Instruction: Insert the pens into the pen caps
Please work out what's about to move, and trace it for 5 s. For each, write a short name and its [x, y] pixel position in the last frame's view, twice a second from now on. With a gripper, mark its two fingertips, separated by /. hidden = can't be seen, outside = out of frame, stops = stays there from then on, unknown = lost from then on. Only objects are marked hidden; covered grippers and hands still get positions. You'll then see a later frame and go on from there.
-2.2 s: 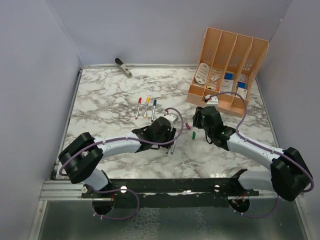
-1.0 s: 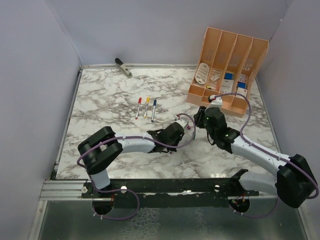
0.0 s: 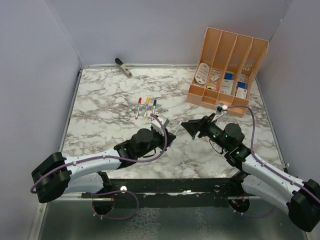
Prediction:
white pen with magenta tip: [177, 133] [178, 131] [178, 131] [178, 131] [177, 131] [171, 128] [164, 130] [162, 131] [161, 130] [160, 129] [159, 128]
robot's left gripper: [175, 136]/[175, 136] [178, 132]/[179, 132] [179, 132]/[179, 132] [179, 132]/[181, 134] [180, 134]/[180, 134] [167, 134]/[167, 134] [160, 137]/[161, 137] [162, 138]/[162, 138] [161, 137]/[162, 137] stops
robot's right gripper: [182, 123]/[188, 121] [180, 121]/[184, 119] [178, 122]/[179, 121] [179, 121]/[180, 121] [178, 122]/[180, 120] [185, 114]/[190, 112] [185, 120]/[190, 119] [187, 126]/[188, 126] [186, 132]/[187, 132] [185, 130]/[185, 130] [189, 127]/[190, 126]

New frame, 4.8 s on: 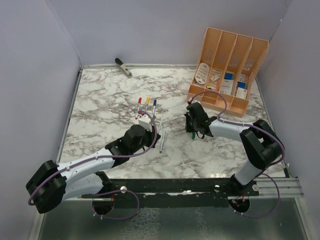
robot's right gripper: [187, 128]/[187, 128] [191, 126]/[192, 126] [191, 119]/[192, 119] [190, 116]/[191, 116] [190, 111]/[197, 111] [184, 113]/[191, 113] [183, 118]/[190, 118] [183, 118]/[190, 118] [183, 118]/[189, 119] [184, 119]/[189, 120] [185, 120]/[186, 120]

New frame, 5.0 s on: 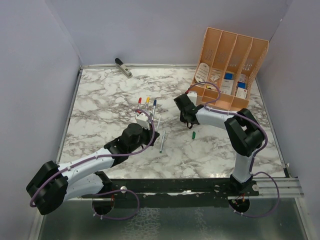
white pen with magenta tip: [158, 127] [159, 129] [165, 132] [170, 132] [172, 130] [174, 129] stops
robot's left gripper: [158, 133]/[159, 133] [159, 134]/[160, 134] [165, 137]/[166, 138] [174, 140]/[174, 140] [176, 136]/[176, 136] stops
robot's right gripper: [185, 120]/[186, 120] [185, 121]/[186, 121] [181, 101]/[183, 101] [179, 102]/[180, 102] [181, 105]/[181, 103] [180, 107]/[181, 106] [180, 108]/[180, 107] [180, 109]/[180, 107] [180, 109]/[180, 108] [179, 109]/[180, 107] [179, 105]/[180, 103]

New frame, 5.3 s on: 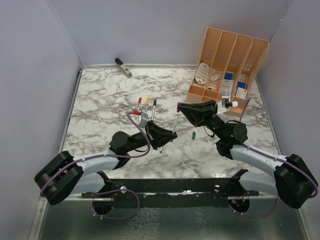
white pen with magenta tip: [175, 127] [175, 127] [174, 126] [173, 126] [173, 126] [172, 127] [170, 127] [169, 124] [167, 118] [164, 112] [164, 108]
magenta pen cap: [178, 107] [177, 110] [177, 110] [175, 114] [174, 115] [173, 116] [171, 117] [170, 113] [169, 106] [166, 102] [166, 99]
robot's left gripper: [177, 134]/[177, 134] [177, 133]/[177, 134] [177, 132]/[177, 133] [176, 132]/[176, 132] [176, 131]/[177, 131] [175, 132]/[175, 132] [173, 132]/[173, 133] [172, 131]/[172, 131] [172, 124]/[172, 124] [165, 119]/[165, 119] [163, 113]/[164, 113]
robot's right gripper: [179, 106]/[180, 104] [178, 108]/[178, 107] [178, 109]/[178, 108] [175, 113]/[175, 112] [174, 113]/[174, 112] [173, 116]/[173, 115] [170, 118]/[170, 117] [169, 115]/[170, 114] [166, 111]/[172, 106] [183, 105]/[190, 101] [185, 110]/[192, 107]

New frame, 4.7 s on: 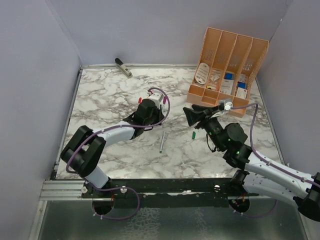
white pen with green tip: [162, 142] [162, 142] [162, 142] [162, 142] [162, 142] [162, 142] [162, 142] [162, 142] [163, 142] [165, 142] [169, 139]
robot's left gripper: [163, 116]/[163, 116] [164, 114]/[165, 115] [163, 115]/[164, 115] [163, 115]/[165, 115] [162, 115]/[166, 115] [156, 119]/[160, 120] [158, 141]/[163, 143] [161, 141]/[165, 142] [164, 141]/[164, 141] [169, 142]/[169, 142] [176, 133]/[176, 133]
robot's right gripper: [184, 107]/[192, 105] [185, 110]/[192, 108] [184, 113]/[191, 112] [184, 114]/[191, 112] [186, 114]/[193, 113] [197, 123]/[204, 125] [193, 130]/[198, 132] [193, 131]/[198, 132] [193, 130]/[198, 131] [185, 130]/[189, 131] [178, 127]/[180, 127]

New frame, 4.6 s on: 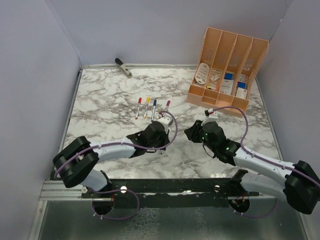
white pen with green tip: [166, 143] [170, 139] [174, 135] [174, 134] [174, 134] [169, 131] [167, 132] stops
robot's left gripper: [169, 142]/[169, 142] [176, 133]/[176, 133] [177, 132]/[177, 132] [176, 132]/[180, 135] [177, 133]/[178, 133] [169, 135]/[170, 135] stops
robot's right gripper: [185, 130]/[188, 130] [178, 127]/[180, 127] [177, 126]/[179, 126] [176, 125]/[177, 125] [176, 125]/[177, 125] [187, 121]/[196, 121] [191, 133]/[201, 135] [190, 136]/[199, 137] [188, 135]/[196, 136] [190, 134]/[196, 135] [191, 133]/[196, 134]

